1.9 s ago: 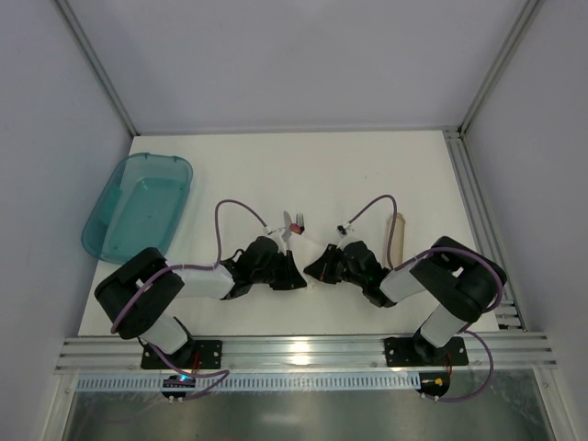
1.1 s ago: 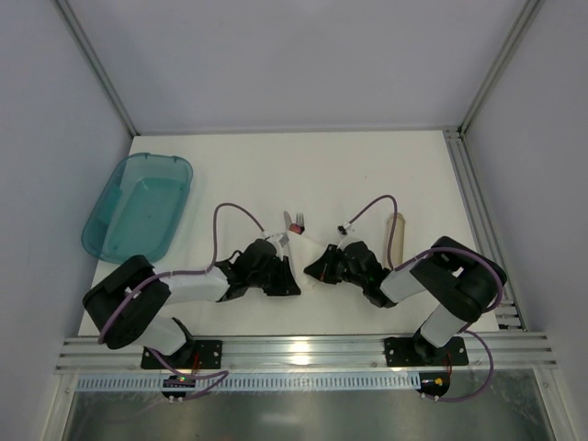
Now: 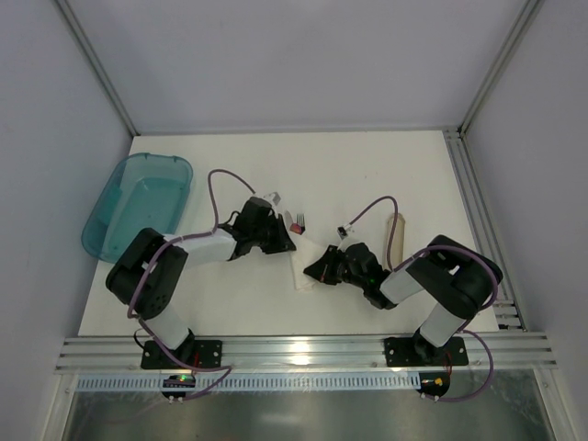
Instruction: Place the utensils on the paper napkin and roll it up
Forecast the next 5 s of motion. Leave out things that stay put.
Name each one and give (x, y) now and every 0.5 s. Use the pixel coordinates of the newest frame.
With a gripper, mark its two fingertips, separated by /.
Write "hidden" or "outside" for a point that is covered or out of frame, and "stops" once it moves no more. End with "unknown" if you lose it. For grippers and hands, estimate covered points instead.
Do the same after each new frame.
robot's left gripper: (293, 248)/(295, 248) (289, 239)/(291, 238) (300, 264)/(302, 264) (298, 288)/(299, 288) (295, 285)/(296, 285) (306, 280)/(308, 280) (310, 283)/(312, 283) (315, 279)/(317, 279) (316, 286)/(317, 286) (312, 289)/(314, 289) (310, 291)/(312, 291)
robot's right gripper: (305, 270)/(305, 270) (304, 270)/(304, 270) (303, 270)/(303, 270) (305, 271)/(306, 271) (308, 275)/(309, 275) (309, 275)/(310, 275) (318, 275)/(319, 275) (319, 275)/(320, 275) (319, 269)/(323, 269) (315, 239)/(329, 239) (310, 251)/(322, 249)

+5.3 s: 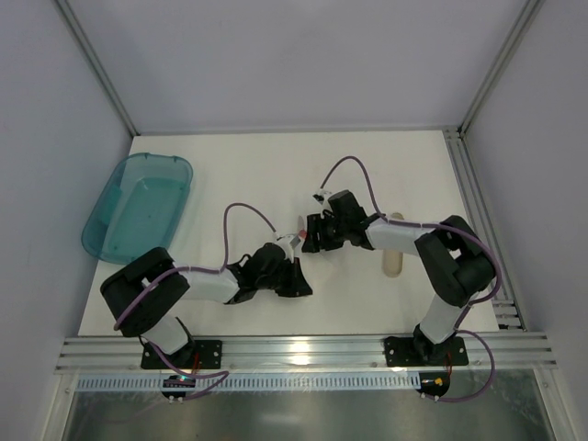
robot's left gripper: (310, 291)/(312, 291) (309, 292)/(311, 292) (305, 291)/(309, 291) (277, 252)/(292, 249) (277, 269)/(291, 267) (283, 259)/(296, 257) (292, 260)/(301, 260) (296, 259)/(302, 259) (299, 260)/(303, 259) (298, 264)/(304, 263) (302, 263)/(304, 263)
robot's right gripper: (304, 251)/(317, 248) (305, 250)/(311, 249) (305, 251)/(305, 251) (303, 250)/(304, 250) (305, 249)/(305, 249) (305, 249)/(305, 249) (301, 246)/(301, 246) stops

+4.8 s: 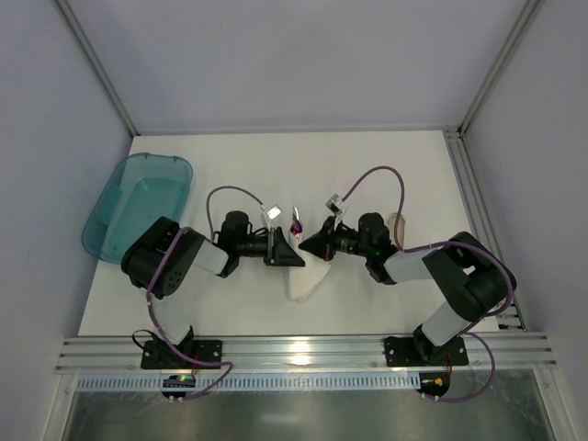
white napkin roll with cutlery: (304, 262) (305, 260) (304, 248) (306, 239) (305, 235) stops
robot's left gripper: (301, 263)/(305, 263) (303, 263)/(304, 263) (303, 253)/(304, 253) (309, 245)/(310, 245) (308, 246)/(310, 246) (307, 240)/(309, 240) stops
robot's right gripper: (299, 244)/(299, 244) (301, 244)/(302, 243) (309, 240)/(314, 236) (310, 250)/(317, 247) (311, 252)/(318, 248) (308, 265)/(314, 261) (308, 265)/(313, 261) (308, 265)/(313, 261) (307, 259)/(313, 255) (304, 257)/(309, 252) (305, 252)/(310, 247)

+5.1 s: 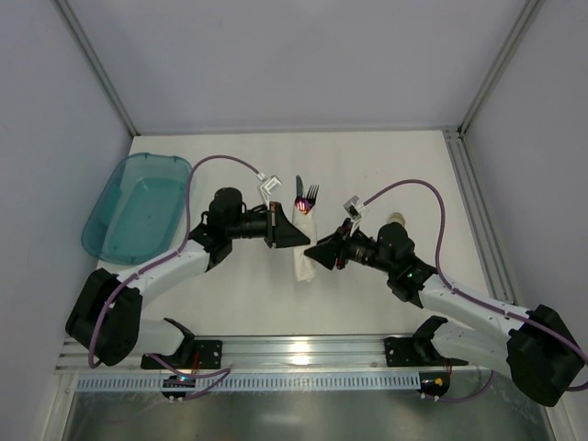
white napkin roll with cutlery: (305, 231) (305, 232) (305, 233) (306, 233) (307, 230) (309, 228) (306, 220) (305, 220) (305, 219) (304, 218) (299, 215)
robot's left gripper: (309, 240)/(310, 241) (310, 241)/(311, 242) (310, 243)/(311, 244) (310, 245)/(310, 246) (312, 240)/(313, 242) (306, 232)/(312, 239) (306, 224)/(310, 231) (313, 230)/(318, 236) (313, 227)/(318, 233) (313, 225)/(316, 229) (313, 226)/(314, 227)
robot's right gripper: (306, 250)/(310, 245) (303, 252)/(307, 246) (301, 253)/(305, 247) (302, 254)/(303, 251) (306, 252)/(307, 249) (306, 248)/(306, 246) (304, 240)/(304, 238) stops

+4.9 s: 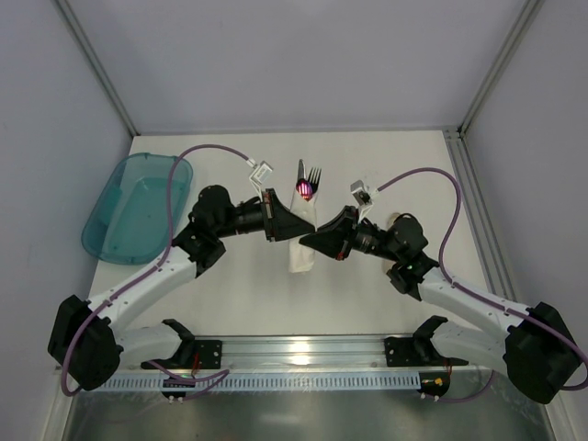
white napkin roll with cutlery: (303, 218) (271, 195) (232, 173) (191, 178) (159, 189) (168, 197) (191, 201) (187, 207) (188, 210) stops
teal plastic bin: (139, 209) (139, 209) (139, 209) (139, 209) (139, 209) (143, 209) (162, 210) (167, 210) stops
robot's left gripper: (313, 226)/(314, 227) (293, 211)/(295, 212) (238, 182)/(239, 181) (191, 185)/(193, 184) (160, 194)/(163, 194) (167, 205)/(170, 205) (203, 207)/(205, 206) (192, 213)/(194, 212) (195, 214)/(197, 213) (190, 219)/(196, 215) (172, 212)/(182, 207)
robot's right gripper: (300, 238)/(300, 237) (313, 234)/(317, 226) (325, 253)/(328, 242) (328, 262)/(330, 250) (328, 268)/(331, 255) stops

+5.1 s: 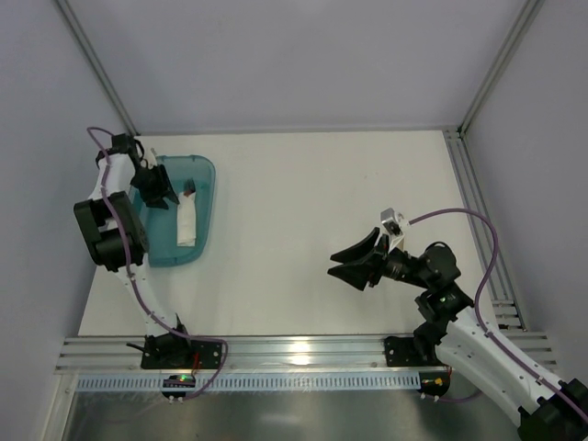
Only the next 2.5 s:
robot's left gripper: (170, 207)/(179, 202) (188, 219)/(189, 219) (188, 236)/(189, 236) (213, 191)/(242, 182) (251, 234)/(277, 241) (250, 237)/(274, 244)
robot's right gripper: (329, 269)/(331, 256) (328, 268)/(330, 256) (327, 265)/(330, 255) (336, 237)/(354, 225) (359, 233)/(385, 230) (363, 234)/(390, 231)

